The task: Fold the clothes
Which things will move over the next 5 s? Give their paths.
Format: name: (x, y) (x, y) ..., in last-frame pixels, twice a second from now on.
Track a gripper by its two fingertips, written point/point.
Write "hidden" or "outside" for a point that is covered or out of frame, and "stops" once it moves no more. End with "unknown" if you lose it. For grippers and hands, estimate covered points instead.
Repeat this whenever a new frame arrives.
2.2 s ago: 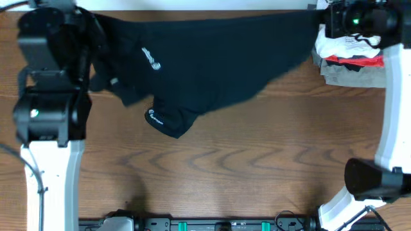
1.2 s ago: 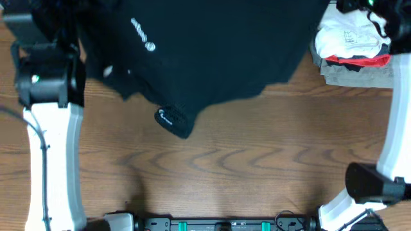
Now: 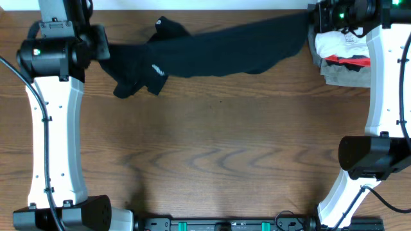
black T-shirt: (199, 55) (201, 66) (207, 77) (213, 90) (215, 104) (217, 107) (218, 109) (219, 111) stops
robot's left gripper: (87, 48)/(87, 47) (102, 85)/(103, 85) (114, 113)/(115, 113) (127, 131)/(127, 131) (139, 152)/(140, 152) (142, 150)/(143, 150) (142, 168)/(143, 168) (131, 171)/(155, 166) (126, 130)/(157, 121) (126, 98)/(156, 89) (125, 100)/(155, 92)
robot's right gripper: (310, 20)/(310, 20) (316, 61)/(316, 61) (322, 74)/(322, 74) (328, 114)/(328, 114) (320, 142)/(320, 142) (317, 152)/(317, 152) (316, 153)/(316, 153) (305, 155)/(324, 163) (310, 97)/(326, 101) (282, 64)/(291, 64) (275, 62)/(282, 63)

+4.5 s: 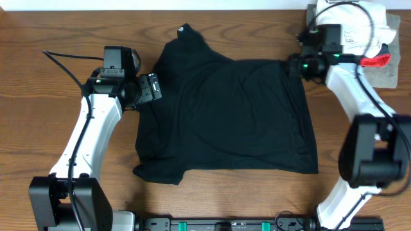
robot's left gripper: (126, 98)/(156, 89) (125, 100)/(155, 92) (123, 101)/(153, 93) (122, 101)/(153, 94) (121, 101)/(151, 94) (120, 101)/(151, 95) (120, 101)/(151, 95) (120, 101)/(151, 94) (115, 103)/(142, 97) (129, 102)/(146, 100) (134, 104)/(135, 104)
robot's right gripper: (284, 65)/(293, 65) (275, 63)/(282, 64) (276, 57)/(283, 58) (276, 60)/(280, 60) (277, 62)/(277, 62) (290, 64)/(290, 64) (309, 50)/(309, 50) (306, 47)/(322, 49) (288, 56)/(306, 57) (275, 58)/(294, 58) (275, 59)/(293, 59)

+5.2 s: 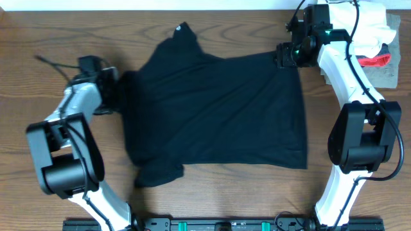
black T-shirt: (208, 107) (191, 108) stops
robot's left gripper: (117, 104)/(118, 104) (95, 111)/(121, 101) (88, 111)/(114, 96) (87, 110)/(113, 95) (87, 110)/(113, 95) (87, 111)/(113, 95) (86, 115)/(112, 100) (83, 119)/(109, 103) stops
robot's right gripper: (274, 59)/(292, 59) (271, 60)/(288, 59) (265, 75)/(277, 75) (262, 66)/(273, 67) (267, 60)/(272, 61) (278, 69)/(278, 69) (290, 91)/(307, 95) (271, 135)/(280, 135) (274, 144)/(282, 145) (275, 138)/(278, 138) (278, 140)/(278, 140)

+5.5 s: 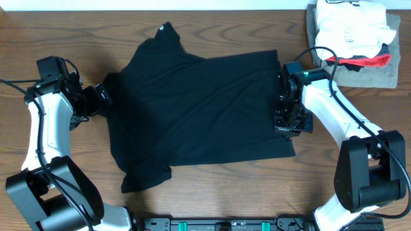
robot's left gripper: (83, 119)/(109, 103) (83, 119)/(109, 103) (83, 120)/(109, 103) (83, 120)/(109, 103) (83, 120)/(109, 104) (88, 136)/(115, 118) (95, 153)/(122, 131) (123, 188)/(143, 166) (140, 190)/(161, 177) (144, 189)/(162, 178) (152, 185)/(152, 184)
robot's right gripper: (285, 136)/(285, 136) (287, 137)/(287, 137) (283, 142)/(292, 144) (288, 142)/(288, 142) (298, 143)/(298, 143) (291, 145)/(303, 147) (282, 138)/(298, 142) (277, 131)/(296, 135) (278, 131)/(295, 134) (278, 131)/(296, 135) (279, 135)/(294, 138)

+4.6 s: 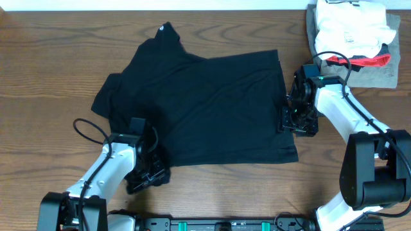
black T-shirt: (193, 107) (193, 108) (193, 108) (193, 107) (193, 107) (193, 106) (193, 104) (193, 101) (193, 97) (192, 92) (192, 89)
robot's left gripper: (150, 185)/(157, 180) (152, 181)/(152, 180) (149, 173)/(149, 173) (149, 170)/(150, 170) (149, 170)/(150, 169) (149, 170)/(150, 169) (142, 169)/(142, 169) (133, 156)/(133, 156) (132, 138)/(133, 137) (129, 116)/(130, 116) (133, 115)/(133, 115)
robot's right gripper: (278, 131)/(296, 135) (279, 134)/(294, 137) (277, 139)/(294, 142) (280, 145)/(291, 147) (273, 149)/(283, 150) (278, 148)/(278, 148) (286, 141)/(286, 141) (297, 138)/(297, 138) (297, 120)/(297, 120) (291, 104)/(291, 104) (288, 98)/(288, 98)

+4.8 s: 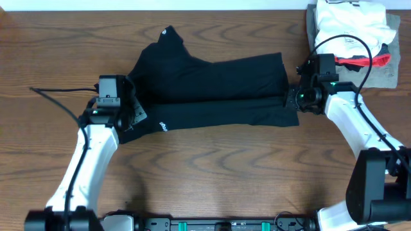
robot's left gripper: (131, 114)/(131, 113) (134, 114)/(135, 114) (116, 116)/(143, 103) (98, 74)/(131, 63) (122, 36)/(151, 31) (141, 26)/(167, 26) (165, 31)/(179, 33) (167, 32)/(168, 32) (162, 22)/(163, 22) (157, 36)/(158, 36) (155, 45)/(156, 45)
robot's right gripper: (289, 100)/(289, 100) (284, 97)/(284, 97) (280, 96)/(293, 98) (287, 56)/(302, 55) (279, 49)/(292, 48) (265, 56)/(277, 54) (265, 60)/(277, 57) (264, 56)/(277, 53) (264, 54)/(276, 51) (260, 59)/(270, 57) (270, 56)/(282, 55)

